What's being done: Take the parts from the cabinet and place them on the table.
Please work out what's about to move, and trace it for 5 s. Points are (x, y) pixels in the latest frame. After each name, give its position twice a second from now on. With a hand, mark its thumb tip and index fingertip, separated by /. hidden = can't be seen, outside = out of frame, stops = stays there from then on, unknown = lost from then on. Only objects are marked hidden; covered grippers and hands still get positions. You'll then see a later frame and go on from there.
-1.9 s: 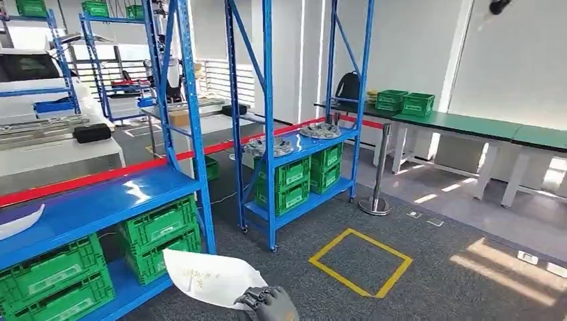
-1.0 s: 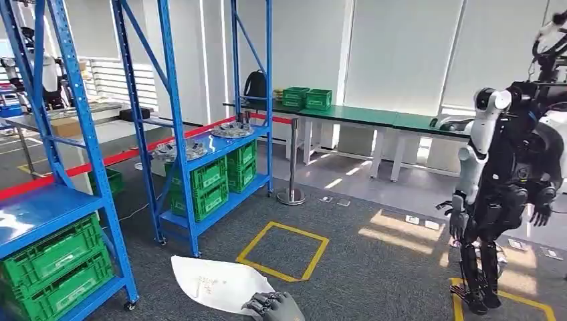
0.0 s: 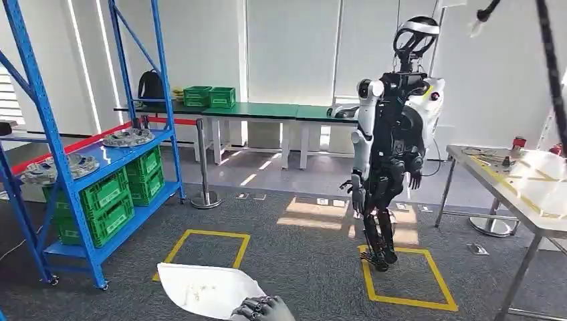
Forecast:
white curved plastic part: (212, 291) (216, 286) (226, 282) (239, 281) (245, 280) (246, 277) (238, 275) (247, 268) (272, 258) (285, 256) (289, 262)
right robot hand: (245, 317)/(231, 312) (248, 314)/(235, 309) (255, 311)/(243, 307) (267, 310)/(254, 306) (273, 309)/(261, 305) (276, 306)/(263, 302) (267, 303)/(254, 299) (275, 295)/(262, 291) (299, 284)/(285, 279) (311, 282)/(298, 278) (315, 289)/(302, 286)
human hand on the right: outside outside outside outside outside outside outside outside outside (354, 156)/(360, 158) (306, 154)/(311, 157)

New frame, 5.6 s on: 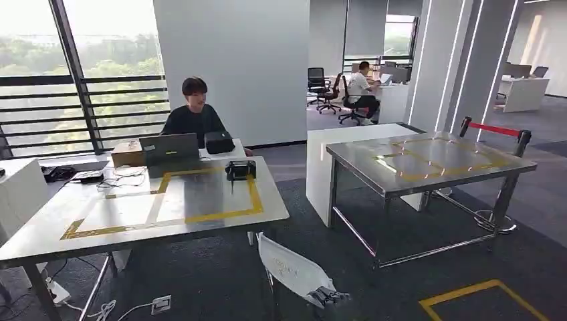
white curved plastic part: (293, 269) (284, 269) (283, 260) (282, 261) (278, 265) (268, 269) (230, 280) (232, 278) (234, 276) (245, 271) (259, 278)
right robot hand: (320, 297)/(307, 294) (310, 295)/(298, 292) (308, 287)/(295, 283) (308, 286)/(295, 283) (305, 289)/(291, 285) (296, 292)/(283, 288) (260, 301)/(247, 297) (262, 299)/(249, 295) (264, 297)/(251, 293) (274, 293)/(260, 289) (287, 300)/(274, 296)
human hand on the right: (247, 153)/(252, 155) (215, 154)/(221, 157) (211, 155)/(216, 157) (208, 156)/(213, 158) (197, 159)/(203, 162) (189, 174)/(194, 177) (159, 190)/(167, 194) (166, 187)/(173, 192) (173, 185)/(180, 189) (185, 182)/(191, 187) (215, 180)/(221, 185)

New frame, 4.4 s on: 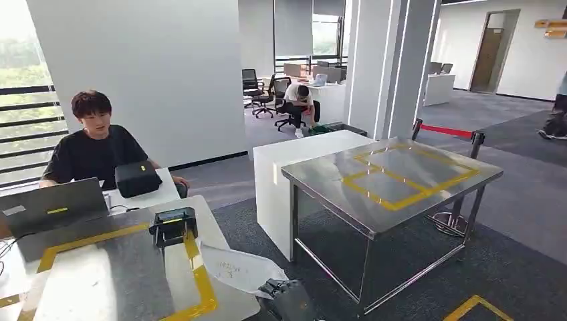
white curved plastic part: (242, 270) (256, 276) (266, 281) (269, 281) (273, 282) (277, 282) (281, 283) (281, 282) (279, 282) (339, 184) (344, 186)
right robot hand: (271, 293)/(258, 288) (284, 298)/(271, 294) (293, 304)/(280, 300) (296, 305)/(284, 301) (299, 306)/(287, 302) (303, 307)/(290, 303) (306, 308)/(294, 304) (306, 307)/(293, 303) (305, 306)/(292, 302) (346, 215)/(344, 204) (350, 214)/(349, 201)
human hand on the left: outside outside outside outside outside outside outside outside (281, 121)/(277, 122) (283, 123)/(279, 121) (293, 145)/(295, 147)
human hand on the right: (182, 183)/(188, 187) (207, 180)/(213, 185) (244, 179)/(250, 184) (280, 181)/(285, 187) (300, 182)/(304, 187) (316, 182)/(321, 187) (332, 182)/(337, 187) (340, 185)/(345, 190) (346, 188)/(352, 193) outside outside

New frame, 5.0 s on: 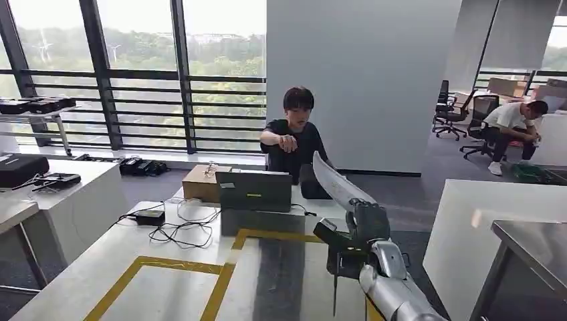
white curved plastic part: (344, 186) (331, 214) (319, 241) (308, 264) (305, 266) (302, 270) (298, 276) (294, 282) (293, 286) stops
right robot hand: (350, 214)/(349, 201) (339, 239)/(336, 226) (327, 264)/(324, 251) (318, 284)/(313, 272) (316, 286)/(311, 274) (312, 289)/(309, 272) (305, 293)/(309, 266) (299, 297)/(309, 260) (297, 282)/(313, 239) (303, 252)/(321, 209) (308, 248)/(326, 206)
human hand on the left: (293, 145)/(295, 147) (290, 152)/(290, 156) (286, 159)/(284, 164) (283, 163)/(281, 170) (283, 158)/(283, 162) (283, 149)/(285, 151) (283, 134)/(284, 134) (283, 120)/(284, 117) (280, 109)/(281, 104) (278, 109)/(279, 103) (273, 112)/(274, 107)

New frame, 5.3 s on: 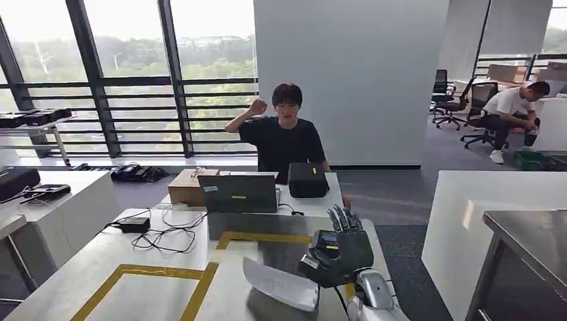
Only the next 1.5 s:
white curved plastic part: (281, 286) (293, 283) (286, 282) (283, 278)
human hand on the left: (264, 109)/(266, 105) (273, 118)/(275, 113) (251, 164)/(249, 165) (239, 175)/(236, 178)
human hand on the right: (345, 200)/(349, 206) outside (342, 195)/(346, 200) (333, 193)/(337, 198)

